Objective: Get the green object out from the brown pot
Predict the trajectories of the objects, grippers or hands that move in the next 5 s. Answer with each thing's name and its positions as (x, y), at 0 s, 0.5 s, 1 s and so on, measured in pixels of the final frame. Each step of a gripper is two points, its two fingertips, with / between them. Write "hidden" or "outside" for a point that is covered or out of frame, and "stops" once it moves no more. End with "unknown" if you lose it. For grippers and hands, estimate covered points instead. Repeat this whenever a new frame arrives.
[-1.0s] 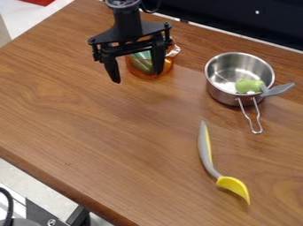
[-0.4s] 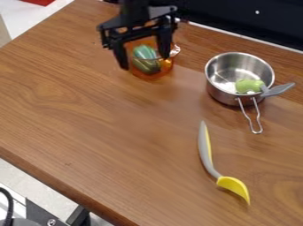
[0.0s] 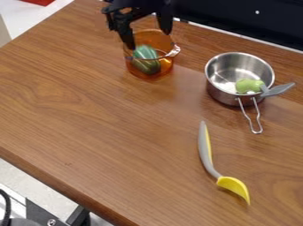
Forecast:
green bell pepper: (145, 59) (145, 59) (145, 59) (145, 60) (142, 60) (143, 59) (143, 58) (143, 56) (145, 55) (144, 56) (142, 49)
black robot gripper: (132, 49)/(167, 34) (133, 47)/(164, 31) (133, 51)/(162, 36) (132, 54)/(160, 40) (130, 58)/(158, 45) (132, 60)/(159, 47) (132, 64)/(159, 51) (133, 66)/(159, 53) (134, 65)/(159, 52) (134, 65)/(157, 53) (131, 57)/(156, 46)

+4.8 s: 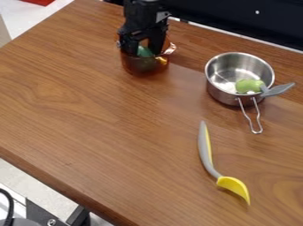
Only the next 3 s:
green bell pepper: (143, 58) (141, 35) (141, 26) (124, 70) (108, 113) (102, 133) (104, 136)
black robot gripper: (132, 66)/(156, 55) (130, 45)/(155, 33) (128, 38)/(159, 23) (107, 79)/(144, 68) (90, 119)/(130, 114) (81, 136)/(125, 134) (82, 128)/(128, 126)

